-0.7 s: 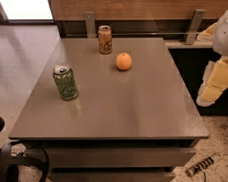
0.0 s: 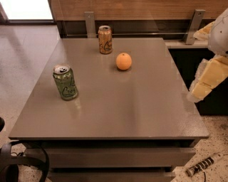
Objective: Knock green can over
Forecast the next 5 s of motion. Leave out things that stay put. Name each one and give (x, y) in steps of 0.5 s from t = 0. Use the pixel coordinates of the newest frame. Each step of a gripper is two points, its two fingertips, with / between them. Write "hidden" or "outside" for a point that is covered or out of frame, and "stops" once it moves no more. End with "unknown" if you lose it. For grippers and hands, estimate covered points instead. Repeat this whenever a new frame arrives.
robot gripper: (190, 99)/(194, 36) (164, 98)/(174, 39) (138, 96)/(154, 42) (114, 95)/(136, 45) (94, 95)/(119, 48) (75, 94)/(102, 50) (65, 97)/(92, 57) (59, 97)/(81, 67) (58, 92)/(71, 73) (58, 89)/(68, 74) (58, 89)/(68, 74)

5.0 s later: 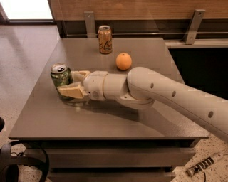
green soda can: (64, 81) (65, 76) (65, 70) (67, 68) (75, 73) (79, 83) (78, 93) stops
robot gripper: (58, 89)/(68, 74) (60, 84)/(69, 69) (61, 79)/(68, 65) (64, 77)/(69, 64) (72, 83)/(76, 69) (77, 93)/(80, 79) (77, 101)/(79, 88) (77, 101)/(79, 88) (77, 101)/(79, 87) (77, 103)/(80, 86) (76, 109)/(80, 81)

